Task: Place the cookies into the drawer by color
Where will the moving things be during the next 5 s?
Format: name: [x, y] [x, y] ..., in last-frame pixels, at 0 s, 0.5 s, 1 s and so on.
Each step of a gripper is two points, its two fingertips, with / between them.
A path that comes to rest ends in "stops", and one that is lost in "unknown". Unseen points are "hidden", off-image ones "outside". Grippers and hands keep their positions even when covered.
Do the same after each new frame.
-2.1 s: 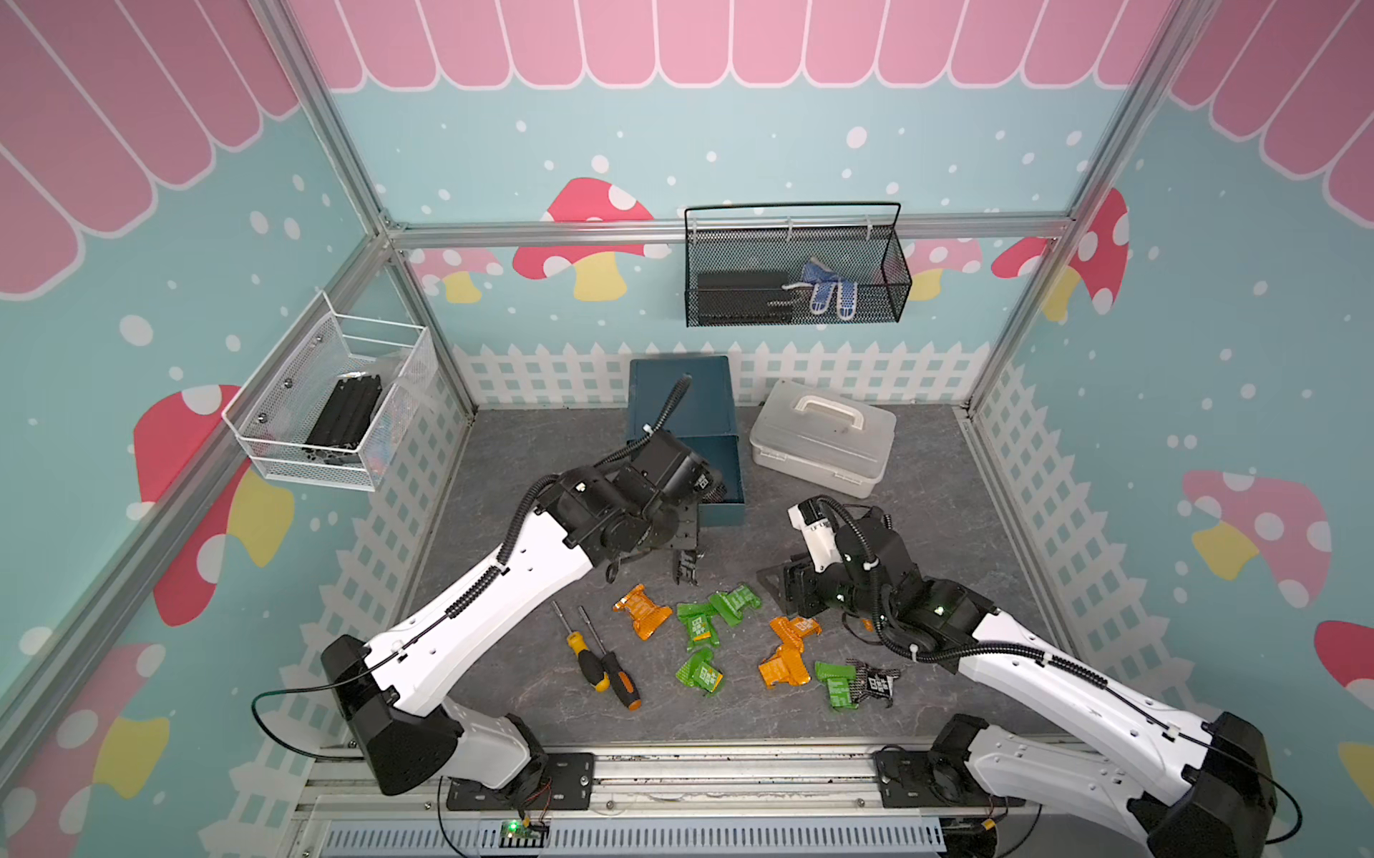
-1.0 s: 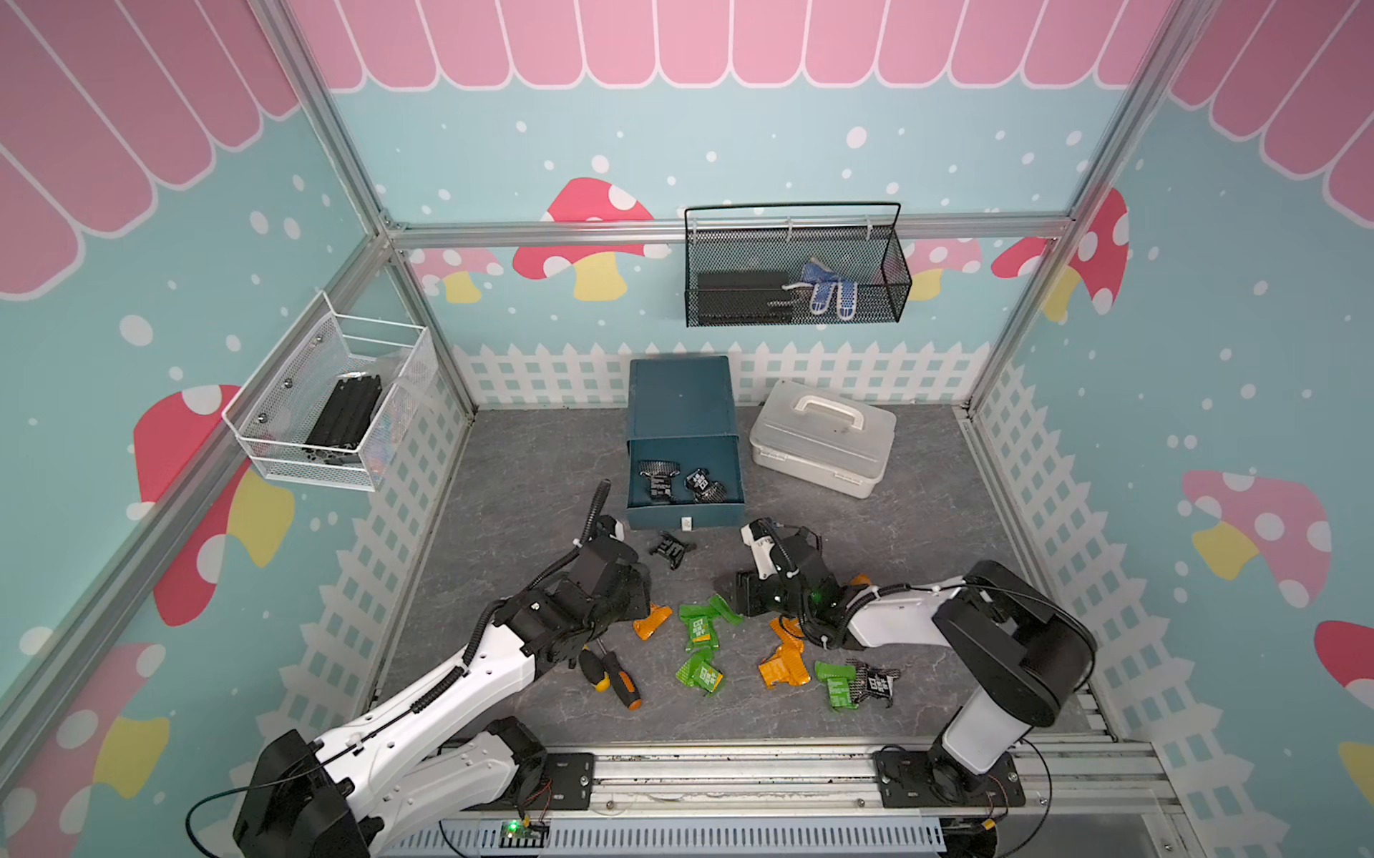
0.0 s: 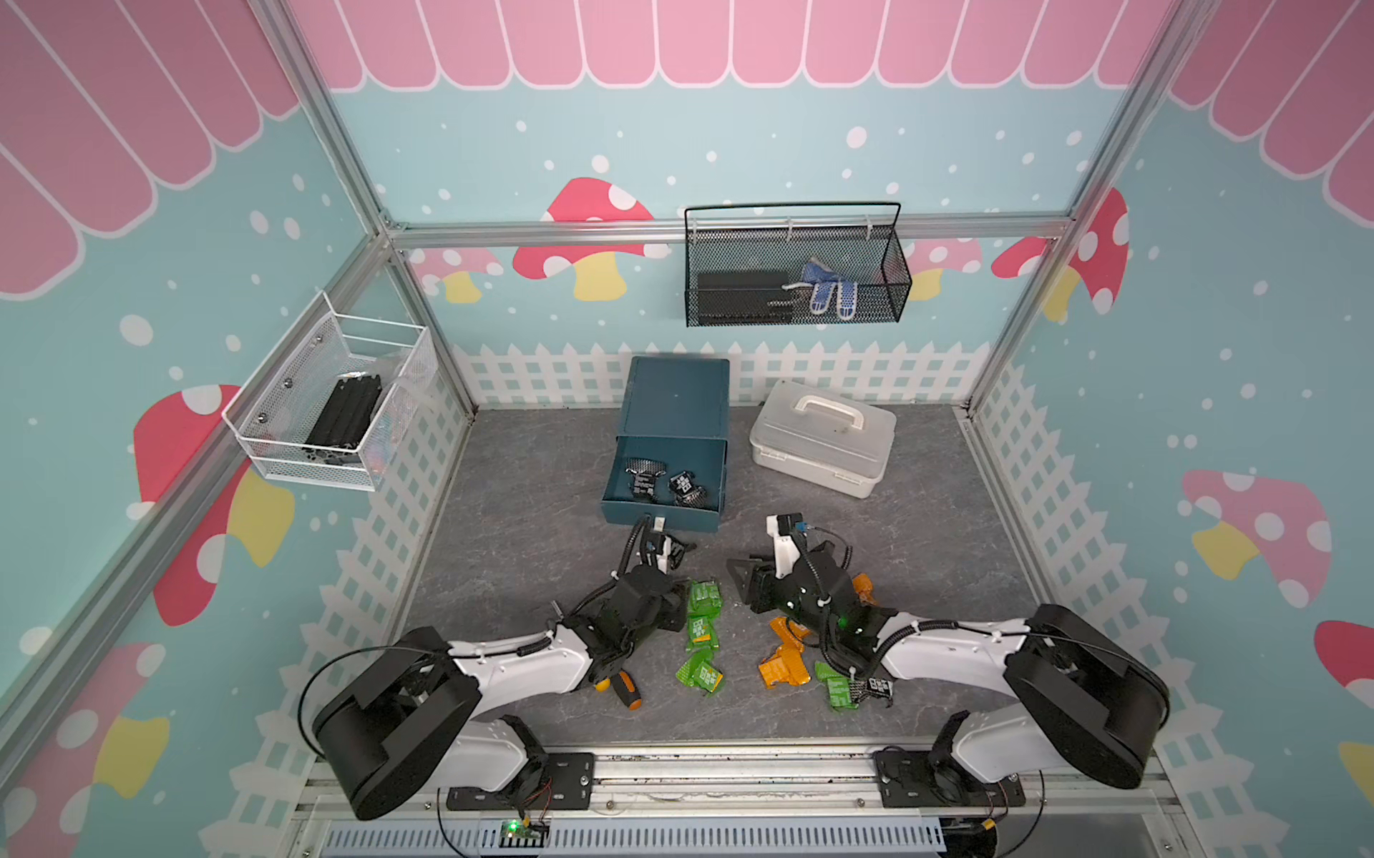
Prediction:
robot's left gripper: [664, 581]/[690, 586] [674, 572]/[692, 577] [687, 567]/[688, 567] [678, 570]/[700, 576] [681, 555]/[702, 560] [692, 555]/[693, 555] [704, 573]/[705, 573] [712, 566]/[713, 566] [687, 494]/[688, 495] [679, 455]/[680, 455] [676, 472]/[677, 472]
robot's right gripper: [728, 562]/[749, 559] [778, 564]/[799, 560] [795, 572]/[818, 567] [802, 577]/[827, 572] [826, 582]/[852, 577] [837, 585]/[865, 580] [838, 587]/[866, 582] [829, 589]/[857, 580] [780, 554]/[809, 539] [771, 506]/[797, 497] [804, 529]/[833, 519]

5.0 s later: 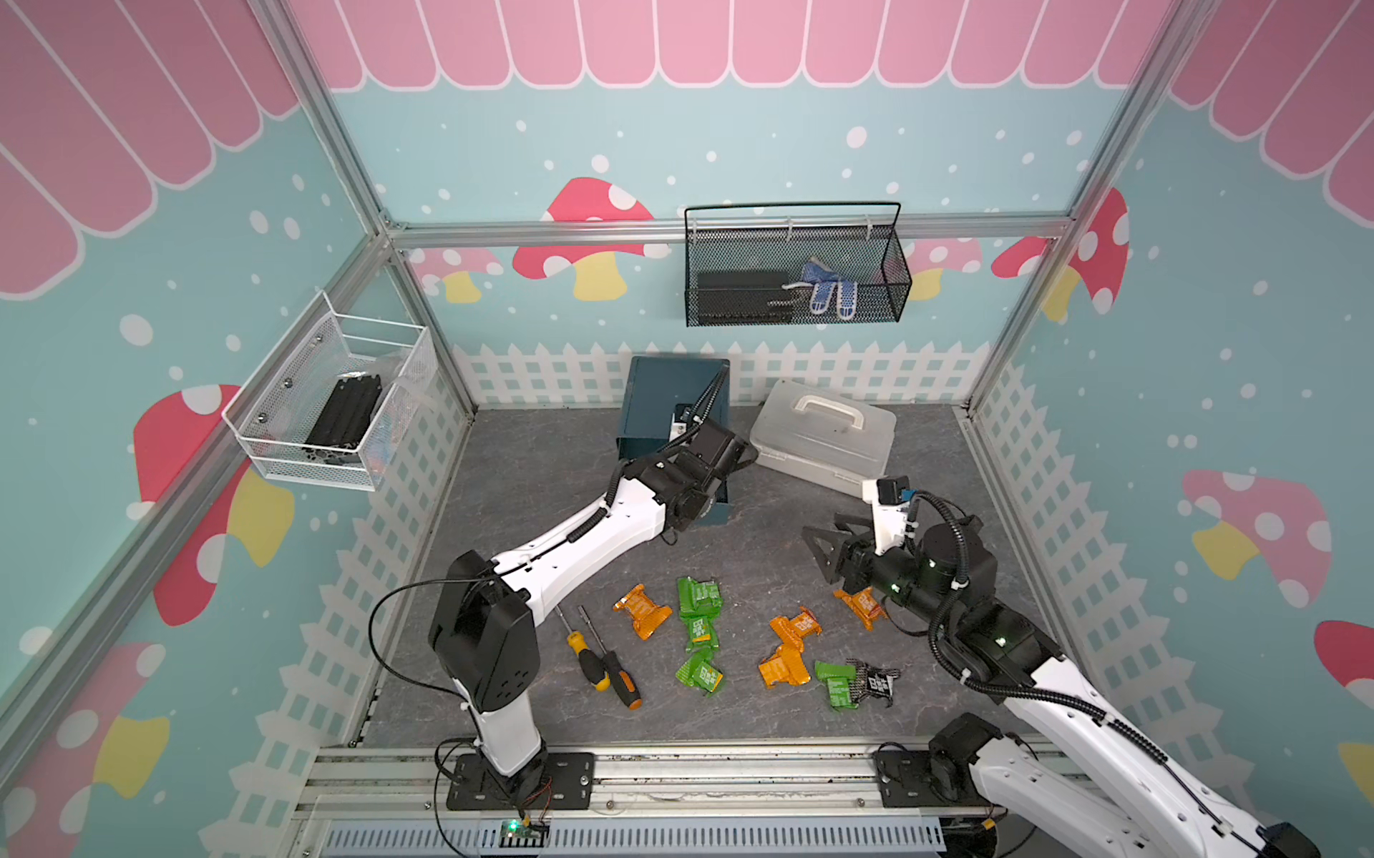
black cookie packet: [876, 684] [876, 684] [876, 684] [876, 684] [875, 684] [873, 682] [868, 670] [833, 583] [711, 472] [666, 472] [672, 474]
robot's left gripper: [676, 472]/[677, 472] [665, 467]/[684, 468] [673, 467]/[713, 468] [670, 503]/[708, 509] [656, 512]/[694, 519] [656, 518]/[693, 525] [651, 515]/[688, 522] [622, 504]/[659, 506] [588, 488]/[623, 484] [598, 490]/[631, 485] [601, 487]/[635, 482]
robot's right gripper: [804, 529]/[833, 519] [820, 580]/[859, 580] [850, 643]/[901, 645] [855, 670]/[902, 671] [858, 683]/[897, 685] [860, 685]/[889, 686] [861, 674]/[885, 674] [846, 584]/[869, 583] [724, 472]/[746, 465] [677, 471]/[696, 462] [684, 474]/[701, 465]

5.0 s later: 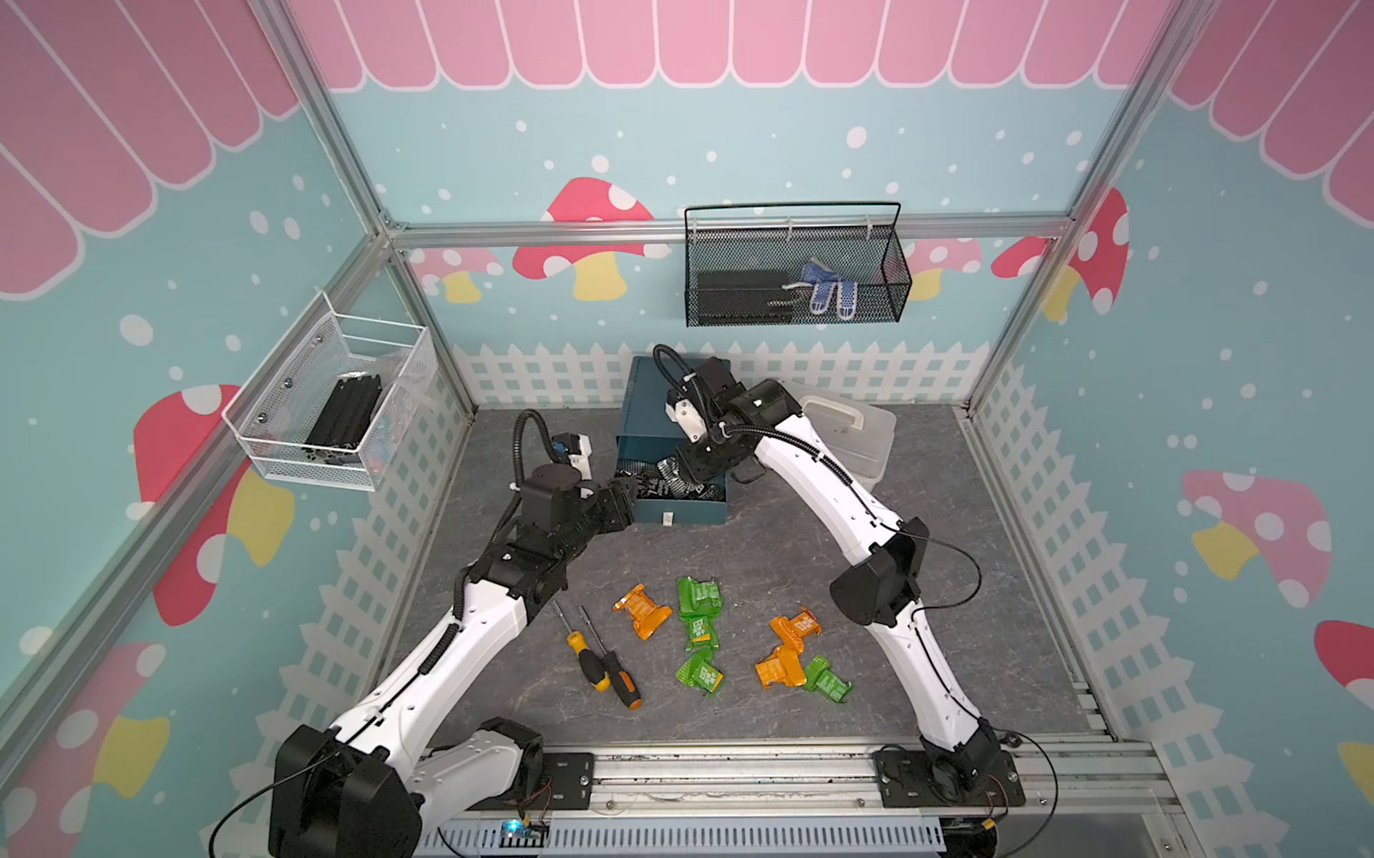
robot's left gripper: [601, 487]/[635, 482] [591, 436]/[628, 430] [610, 417]/[643, 411] [628, 412]/[643, 409] [633, 413]/[649, 411] [637, 415]/[652, 412] [627, 414]/[653, 410] [626, 486]/[653, 468] [672, 505]/[686, 486] [684, 499]/[693, 483] [687, 482]/[690, 477]
robot's right gripper: [684, 474]/[701, 465] [673, 479]/[700, 464] [686, 482]/[715, 466] [680, 536]/[696, 522] [670, 514]/[686, 501] [662, 477]/[681, 463] [660, 480]/[678, 466] [712, 419]/[747, 403] [705, 401]/[735, 393] stops

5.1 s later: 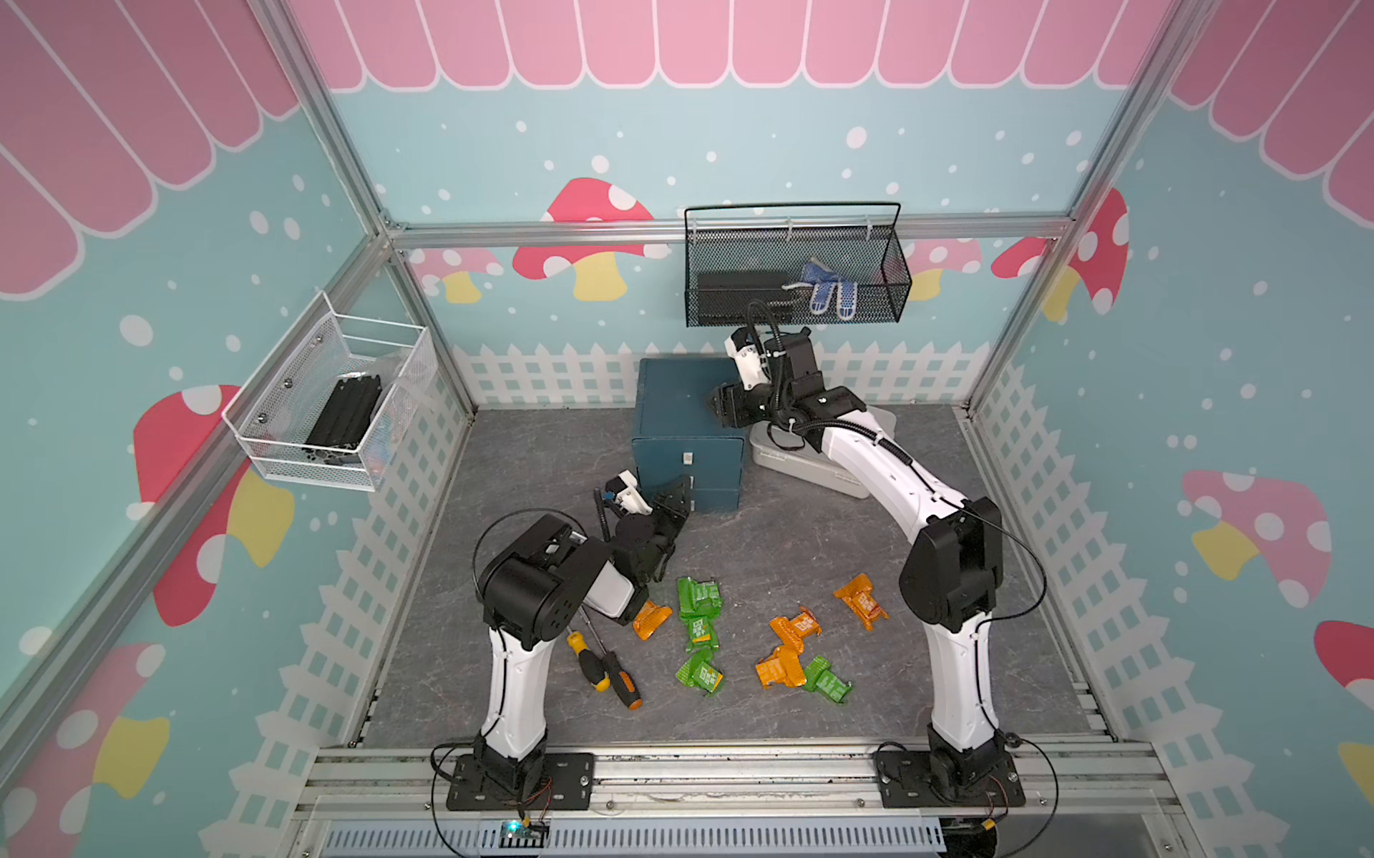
robot's left gripper: [688, 479]/[688, 478] [687, 515]/[687, 514] [683, 548]/[684, 548] [680, 557]/[691, 541] [671, 557]/[692, 541] [665, 577]/[704, 571] [682, 601]/[729, 608] [690, 595]/[735, 601] [688, 594]/[728, 599] [700, 591]/[723, 594] [708, 603]/[728, 608]
robot's right gripper: [705, 402]/[734, 393] [706, 401]/[735, 393] [706, 402]/[735, 393] [706, 402]/[736, 393] [708, 407]/[739, 398] [754, 467]/[788, 455] [786, 548]/[819, 540] [796, 562]/[829, 553] [802, 564]/[835, 556] stops

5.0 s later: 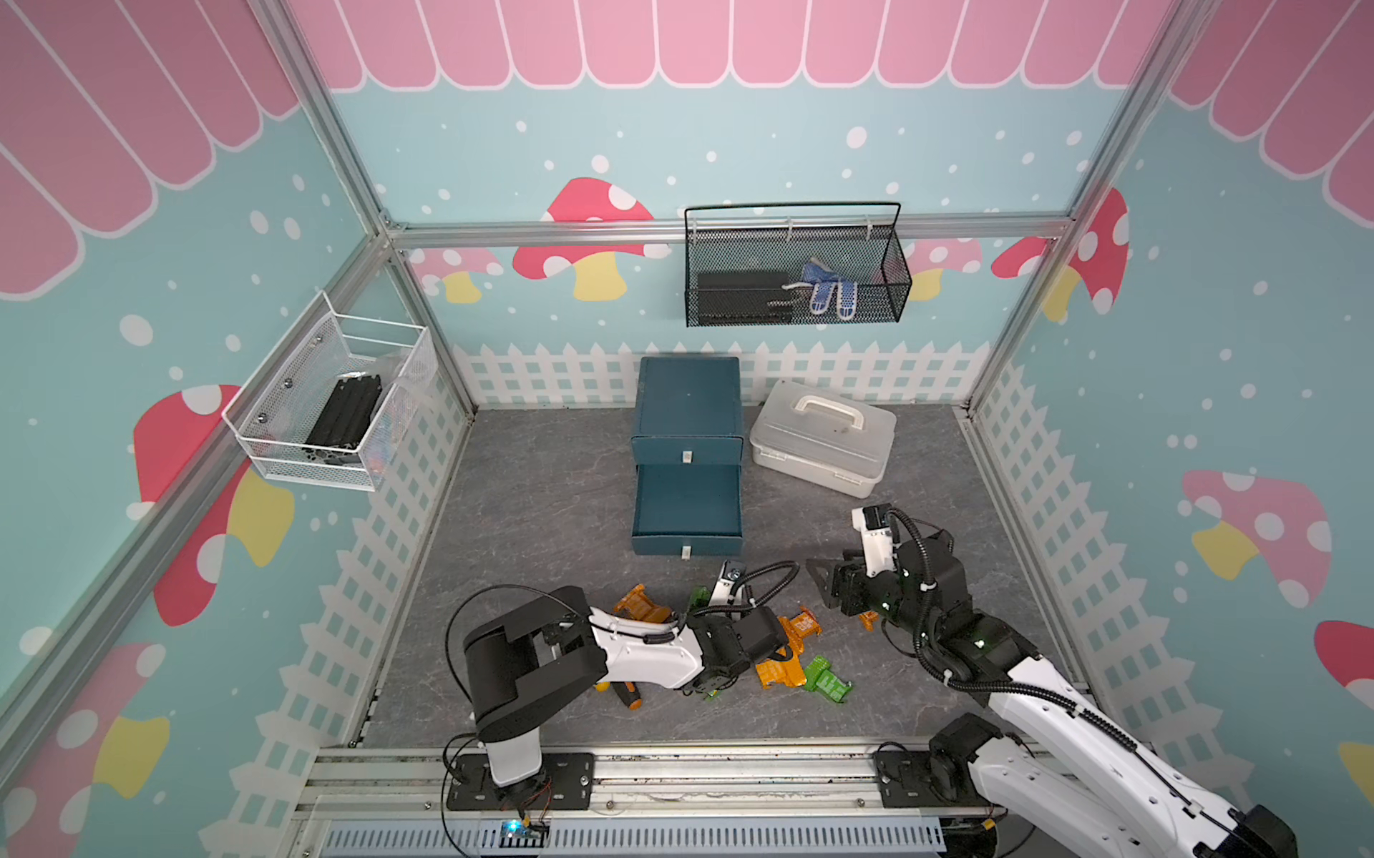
green cookie packet: [708, 605] [718, 607] hidden hidden hidden hidden hidden hidden hidden hidden [666, 519]
robot's left gripper: [708, 603]/[728, 608] [726, 607]/[749, 615] [720, 556]/[745, 562] [665, 492]/[688, 495] [660, 500]/[681, 504] [663, 503]/[684, 507] [662, 503]/[684, 507] [658, 502]/[689, 508] [664, 493]/[698, 499] [655, 512]/[690, 518] [648, 531]/[683, 537]
robot's right gripper: [808, 562]/[842, 554] [807, 563]/[841, 556] [779, 567]/[806, 556] [723, 540]/[748, 527] [713, 534]/[739, 522] [758, 560]/[790, 550] [812, 659]/[851, 650] [817, 694]/[855, 683] [814, 690]/[847, 679] [824, 684]/[836, 680] [817, 673]/[826, 670]

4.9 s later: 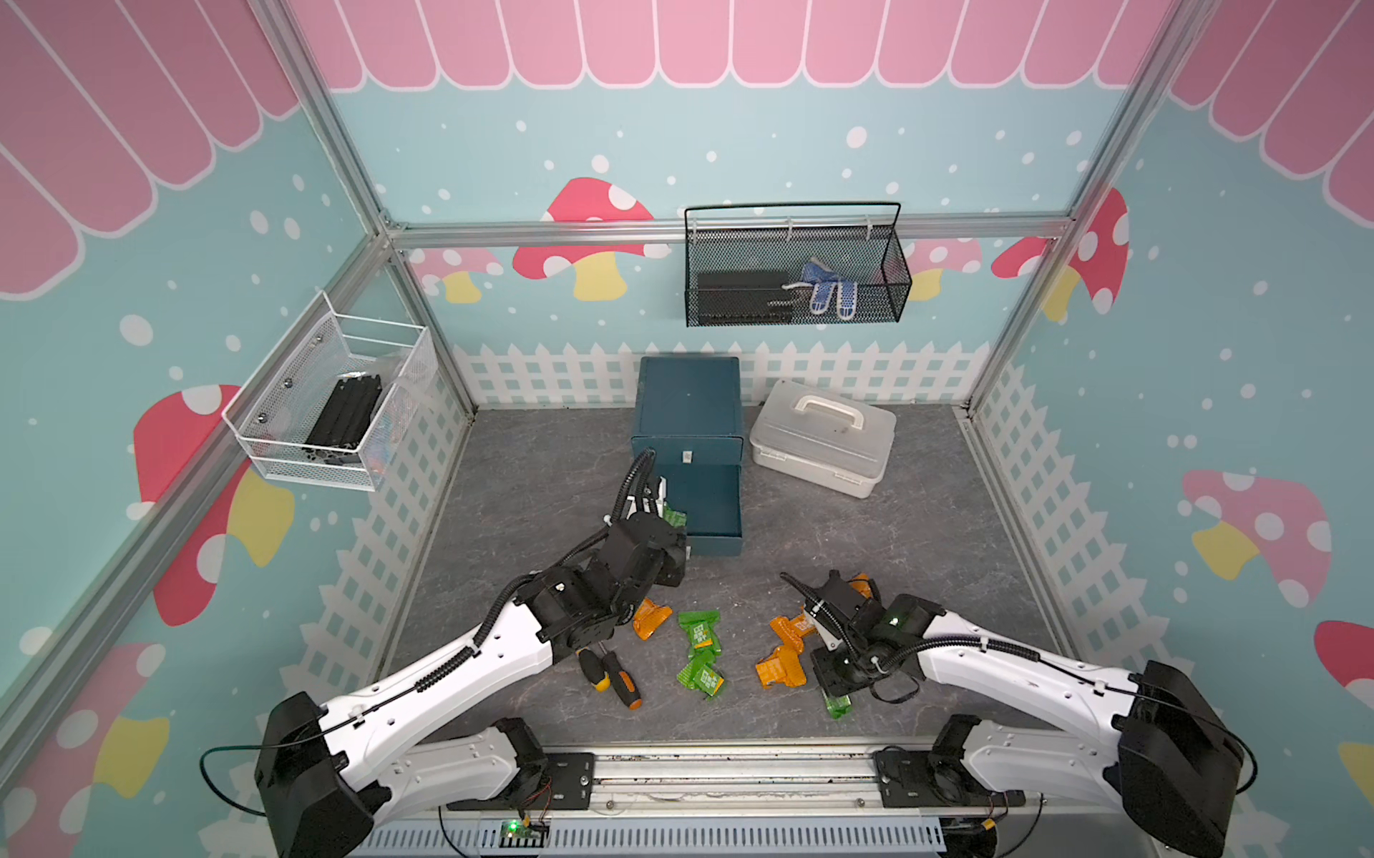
green cookie packet: [833, 691] [768, 591] [704, 492] [709, 504] [715, 506] hidden hidden [719, 517] stops
robot's left gripper: [649, 525]/[684, 531] [649, 570]/[681, 576] [657, 583]/[689, 589] [664, 588]/[696, 593] [658, 580]/[691, 585] [658, 579]/[691, 584] [658, 581]/[691, 585] [675, 614]/[715, 624] [678, 631]/[714, 644] [682, 630]/[717, 643] [685, 635]/[725, 649]
robot's right gripper: [822, 681]/[831, 678] [759, 571]/[768, 569] [697, 484]/[705, 482] [701, 496]/[709, 494] [708, 490]/[717, 488] [716, 506]/[726, 502] [716, 509]/[730, 505] [726, 511]/[747, 504] [774, 549]/[798, 542] [781, 556]/[806, 550] [786, 562]/[811, 556]

